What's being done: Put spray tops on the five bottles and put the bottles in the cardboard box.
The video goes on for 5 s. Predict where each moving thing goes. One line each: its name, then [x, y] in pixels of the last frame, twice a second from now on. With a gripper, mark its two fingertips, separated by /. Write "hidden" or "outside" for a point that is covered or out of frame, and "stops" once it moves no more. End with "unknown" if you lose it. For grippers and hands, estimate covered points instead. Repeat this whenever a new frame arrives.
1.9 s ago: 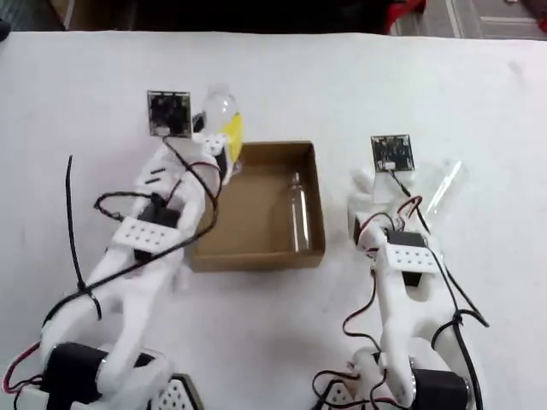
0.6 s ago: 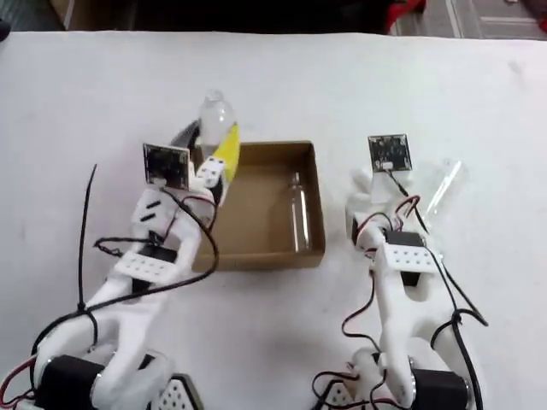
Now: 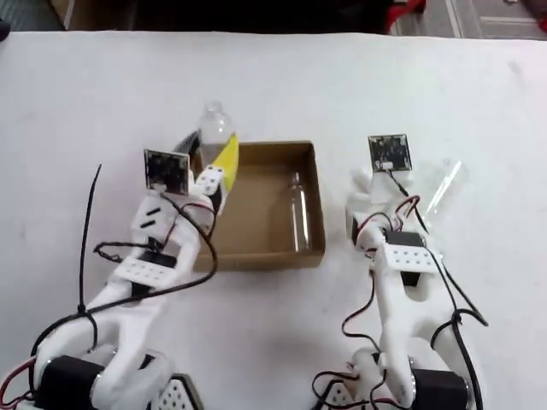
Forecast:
clear plastic bottle: [216, 137] [216, 138] [216, 142] [214, 144] [208, 141] [207, 140] [208, 140] [209, 142] [211, 149] [214, 158] [217, 160]
left gripper: [200, 130]/[235, 132] [200, 131]/[235, 133] [200, 135]/[235, 137] [199, 138]/[233, 139] [192, 135]/[226, 136] [191, 134]/[225, 135] [191, 134]/[226, 136] [192, 137]/[227, 138] [194, 144]/[229, 146] [195, 154]/[230, 158] [193, 161]/[228, 164]

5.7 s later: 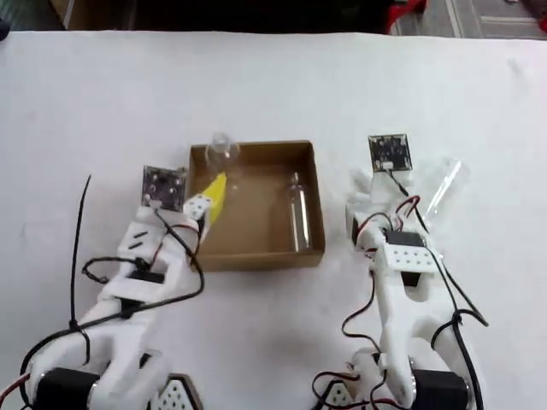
left gripper: [189, 170]/[225, 173] [191, 173]/[227, 175] [185, 175]/[232, 182] [180, 176]/[238, 189] [167, 141]/[238, 148] [187, 138]/[240, 139] [202, 145]/[253, 149] [212, 151]/[263, 158] [213, 151]/[250, 157] [213, 151]/[248, 157] [213, 151]/[244, 154]

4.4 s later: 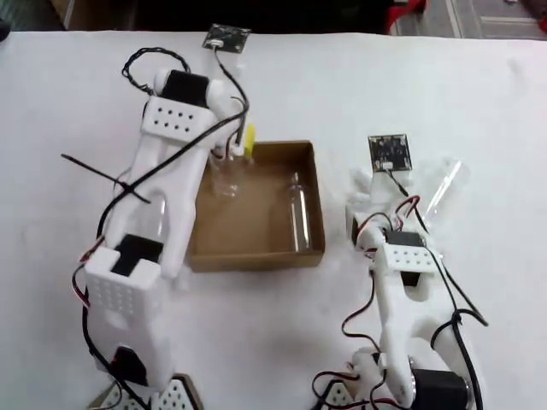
left gripper: [213, 151]/[250, 157] [214, 151]/[244, 155] [209, 151]/[243, 154] [204, 150]/[243, 153] [199, 149]/[243, 153] [201, 153]/[233, 158] [206, 152]/[233, 156] [208, 150]/[231, 154] stops

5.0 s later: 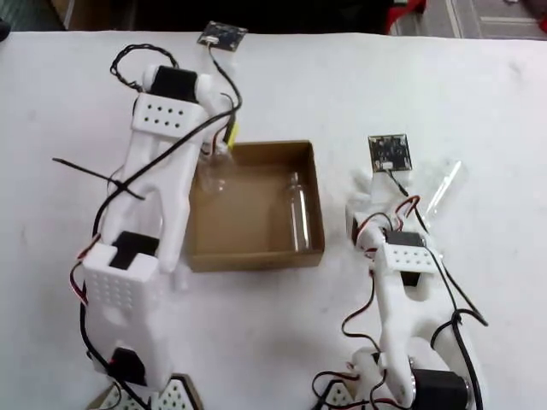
left gripper: [208, 149]/[229, 153] [202, 149]/[230, 156] [196, 145]/[231, 155] [157, 145]/[200, 150] [117, 179]/[163, 182] [109, 205]/[156, 204] [111, 215]/[144, 209] [111, 214]/[144, 207] stops
right gripper: [371, 215]/[390, 215] [371, 215]/[390, 215] [371, 215]/[390, 215] [371, 215]/[390, 215] [371, 215]/[390, 215] [370, 217]/[389, 217] [365, 202]/[386, 200] [326, 174]/[352, 168] [280, 178]/[306, 170] [281, 188]/[306, 180] [283, 187]/[303, 180]

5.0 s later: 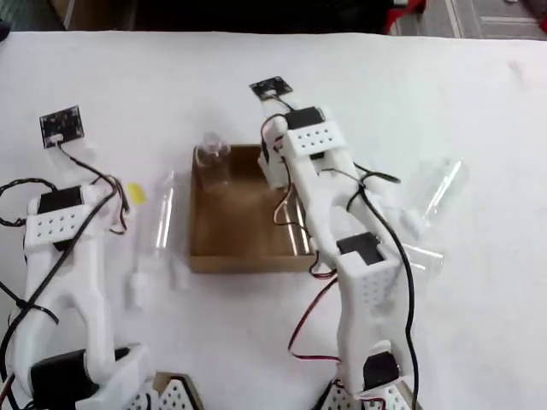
clear plastic bottle: [296, 216] [288, 171] [278, 166] [267, 160] hidden hidden hidden hidden hidden [254, 160] [254, 160]
right gripper: [283, 187]/[303, 180] [279, 143]/[298, 138] [269, 140]/[289, 134] [259, 137]/[280, 131] [253, 136]/[273, 129] [248, 136]/[269, 128] [244, 136]/[266, 128] [244, 138]/[265, 129] [244, 137]/[266, 128] [244, 136]/[269, 127] [275, 140]/[301, 130]

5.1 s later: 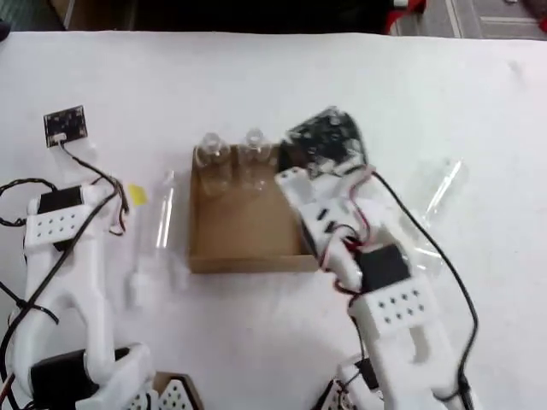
white spray top: [139, 280] [139, 280] [139, 280] [139, 280] [138, 280] [131, 280] [120, 185] [154, 154] [201, 181] [224, 200] [243, 218]
left gripper: [111, 213]/[144, 204] [100, 214]/[140, 214] [110, 242]/[151, 242] [120, 269]/[162, 271] [126, 291]/[165, 294] [119, 293]/[137, 299] [106, 195]/[124, 203] [136, 157]/[159, 169] [184, 173]/[213, 189] [214, 191]/[244, 206] [237, 208]/[258, 225]
right gripper: [283, 141]/[309, 131] [348, 197]/[373, 194] [346, 198]/[369, 195] [344, 199]/[366, 195] [342, 200]/[363, 196] [342, 202]/[362, 197] [342, 202]/[362, 197] [343, 203]/[363, 198] [342, 202]/[362, 197] [321, 206]/[338, 199] [260, 253]/[266, 245]

